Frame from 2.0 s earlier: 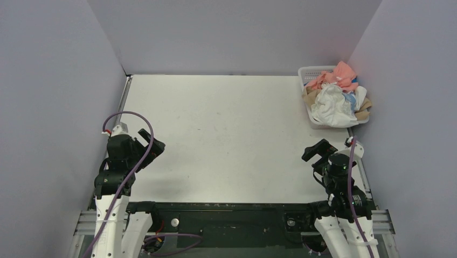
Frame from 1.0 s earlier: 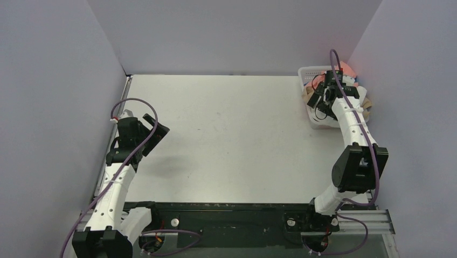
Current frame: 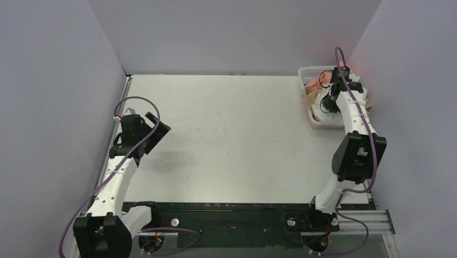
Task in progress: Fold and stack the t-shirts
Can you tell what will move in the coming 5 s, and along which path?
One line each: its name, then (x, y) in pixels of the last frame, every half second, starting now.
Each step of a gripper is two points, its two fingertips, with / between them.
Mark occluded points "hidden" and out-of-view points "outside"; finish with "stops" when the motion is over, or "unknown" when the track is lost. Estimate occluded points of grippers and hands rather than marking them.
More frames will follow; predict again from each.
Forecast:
white printed t-shirt: (336, 105) (292, 107) (247, 110) (213, 114) (255, 140) (255, 140) (255, 140) (255, 141) (244, 145) (242, 140) (237, 131)
robot's left gripper: (156, 142)/(169, 127) (156, 142)/(169, 128) (153, 148)/(167, 133) (138, 154)/(153, 138) (161, 156)/(175, 142) (188, 141)/(203, 131) (202, 128)/(213, 122) (204, 133)/(204, 133) (192, 145)/(192, 145) (188, 145)/(188, 145) (176, 107)/(176, 107)
robot's right gripper: (330, 108)/(330, 108) (352, 67)/(352, 67) (254, 71)/(254, 71) (236, 88)/(236, 88) (291, 139)/(313, 144) (270, 154)/(290, 155) (271, 157)/(289, 163) (280, 153)/(293, 159) (275, 151)/(285, 154) (283, 150)/(283, 150) (306, 126)/(306, 126)

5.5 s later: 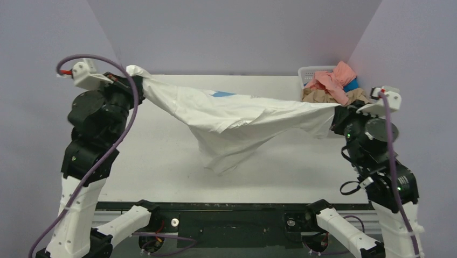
white printed t-shirt: (232, 123) (204, 128) (220, 118) (223, 65) (228, 125) (228, 136) (228, 136) (228, 136) (226, 140) (232, 138) (232, 140)
robot's left gripper: (138, 75)/(138, 75) (76, 57)/(76, 57) (128, 22)/(128, 22) (117, 24)/(117, 24) (160, 152)/(160, 152) (145, 164)/(157, 149) (181, 134)/(197, 125) (199, 149)/(215, 144) (216, 168)/(232, 163) (249, 160)/(265, 156) (193, 131)/(210, 122)
robot's right gripper: (335, 98)/(335, 98) (355, 78)/(355, 78) (310, 43)/(310, 43) (320, 42)/(320, 42) (291, 135)/(291, 135) (289, 155)/(307, 157) (271, 144)/(290, 150) (264, 161)/(281, 167) (245, 127)/(261, 132) (227, 93)/(240, 98) (262, 103)/(281, 109)

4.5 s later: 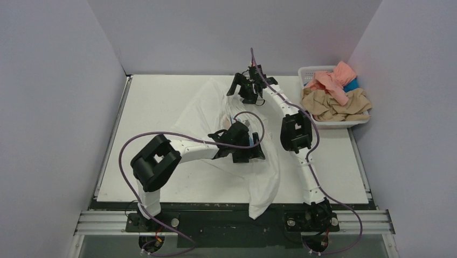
white printed t-shirt: (232, 138) (232, 140) (230, 138) (226, 134) (221, 126) (221, 126) (221, 126) (221, 126) (221, 126) (221, 125) (217, 114)
robot's left gripper: (249, 160)/(265, 156) (192, 131)/(209, 122) (186, 135)/(201, 126) (182, 150)/(196, 140) (170, 150)/(185, 138) (158, 183)/(173, 168) (164, 181)/(174, 169) (171, 169)/(171, 169) (170, 172)/(170, 172) (169, 170)/(169, 170) (152, 121)/(152, 121)
robot's right gripper: (227, 93)/(241, 98) (262, 105)/(281, 111) (253, 174)/(272, 176) (257, 139)/(274, 145) (268, 118)/(286, 125) (287, 157)/(304, 168) (288, 160)/(304, 171) (287, 163)/(304, 173) (282, 164)/(292, 169) (282, 162)/(282, 162) (292, 109)/(292, 109)

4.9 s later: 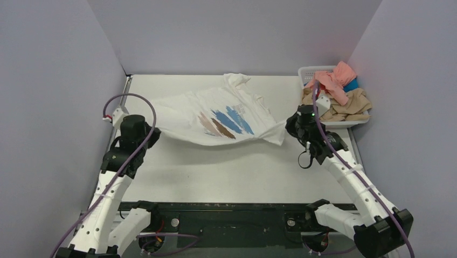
white printed t-shirt: (218, 115) (209, 108) (211, 120) (213, 134) (219, 106) (231, 61) (239, 87) (237, 126) (234, 150) (231, 157) (230, 154)
robot's left gripper: (156, 129)/(156, 129) (100, 72)/(100, 72) (62, 67)/(62, 67) (58, 89)/(58, 89) (136, 36)/(136, 36) (120, 16)/(120, 16) (97, 47)/(97, 47) (85, 61)/(85, 61) (160, 113)/(160, 113) (171, 122)/(171, 122) (172, 102)/(172, 102)
robot's right gripper: (288, 118)/(288, 118) (338, 69)/(338, 69) (420, 56)/(420, 56) (429, 53)/(429, 53) (339, 12)/(339, 12) outside (393, 33)/(393, 33) (427, 40)/(427, 40) (305, 84)/(305, 84) (287, 101)/(287, 101) (284, 85)/(284, 85)

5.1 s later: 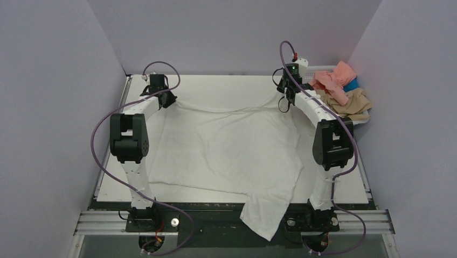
robot's left gripper: (174, 100)/(174, 100) (168, 94)/(179, 84) (169, 107)/(183, 97) (181, 133)/(196, 125) (180, 134)/(195, 126) (179, 134)/(195, 126) (179, 134)/(194, 126) (175, 132)/(191, 124) (163, 164)/(178, 152) (149, 179)/(163, 164) (154, 184)/(161, 175)
robot's right gripper: (284, 85)/(284, 85) (279, 73)/(285, 76) (269, 89)/(283, 97) (267, 102)/(274, 108) (271, 99)/(272, 100) (267, 81)/(268, 81) (259, 74)/(271, 81) (267, 127)/(284, 134) (274, 141)/(291, 148) (275, 135)/(292, 141) (270, 150)/(289, 153)

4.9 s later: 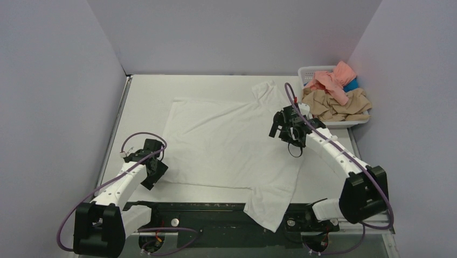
white printed t-shirt: (233, 149) (233, 149) (233, 149) (233, 148) (232, 142) (231, 137) (231, 134) stops
robot's left gripper: (152, 186)/(162, 174) (157, 180)/(157, 180) (157, 180)/(157, 180) (157, 179)/(157, 179) (161, 167)/(161, 167) (163, 156)/(163, 156) (162, 150)/(162, 150) (164, 144)/(164, 144) (159, 147)/(167, 136) (155, 143)/(166, 128) (164, 153)/(177, 140)
robot's right gripper: (273, 134)/(292, 140) (257, 189)/(272, 183) (260, 233)/(267, 226) (268, 217)/(268, 217) (276, 169)/(276, 169) (280, 146)/(280, 146) (282, 136)/(282, 136) (284, 129)/(284, 129) (282, 123)/(282, 123) (272, 130)/(287, 131) (262, 147)/(276, 151)

